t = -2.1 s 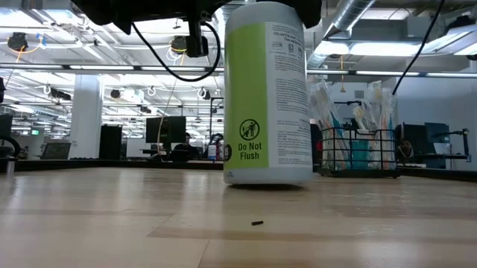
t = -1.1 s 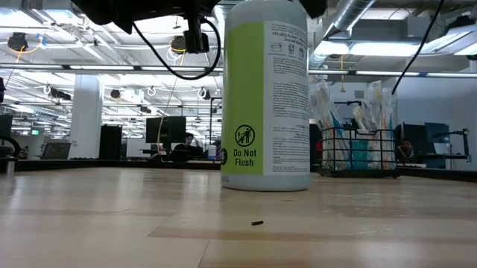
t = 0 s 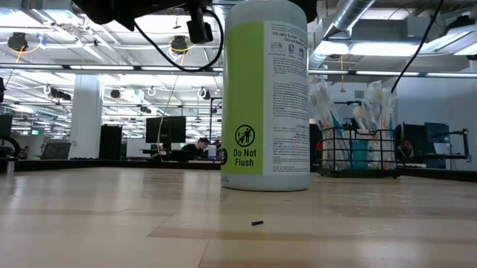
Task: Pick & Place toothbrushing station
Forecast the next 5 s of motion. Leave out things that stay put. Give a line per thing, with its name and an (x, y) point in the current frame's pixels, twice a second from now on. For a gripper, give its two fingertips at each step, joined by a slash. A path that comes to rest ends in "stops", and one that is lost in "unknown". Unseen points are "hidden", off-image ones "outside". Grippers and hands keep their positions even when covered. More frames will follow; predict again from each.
wrapped green toothbrush: hidden hidden hidden (305, 4) (327, 18) (337, 31) (341, 43) (328, 30) (307, 26) (331, 42) (339, 56)
robot's right gripper: outside outside outside outside (329, 20)/(329, 20) (345, 45)/(345, 45) (344, 48)/(344, 48) (328, 28)/(328, 28) (301, 26)/(301, 26) (332, 44)/(332, 44) (341, 61)/(341, 61)

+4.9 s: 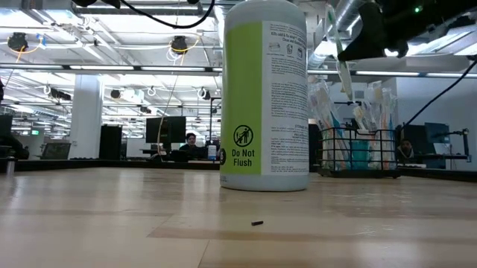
wrapped green toothbrush: (340, 53) (336, 68) (337, 73) (343, 76) (341, 79) (335, 86) (330, 100) (331, 112) (332, 122) stops
robot's right gripper: (340, 57)/(340, 57) (336, 73)/(336, 73) (335, 74)/(335, 74) (344, 79)/(344, 79) (343, 79)/(343, 79) (333, 88)/(333, 88) (328, 105)/(328, 105) (327, 119)/(327, 119) (327, 127)/(327, 127) (325, 124)/(328, 125) (330, 112)/(332, 113)

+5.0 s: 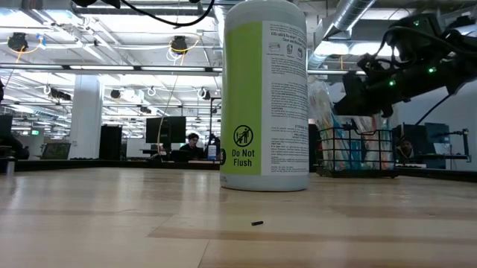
robot's left gripper: outside outside outside outside outside outside (162, 4)/outside (132, 53)/(128, 48) (134, 53)/(130, 48) stops
robot's right gripper: (330, 113)/(332, 114) (333, 100)/(336, 101) (333, 74)/(335, 76) (339, 63)/(341, 65) (340, 60)/(342, 62) (345, 46)/(345, 49) (374, 26)/(372, 30) (396, 46)/(394, 50) (425, 37)/(420, 42) (424, 16)/(419, 22) outside

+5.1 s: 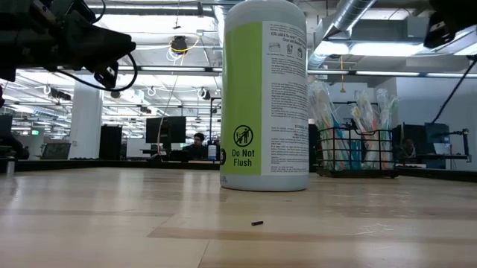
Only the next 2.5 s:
robot's right gripper: outside (406, 20)/(399, 24) (387, 43)/(383, 47) stops

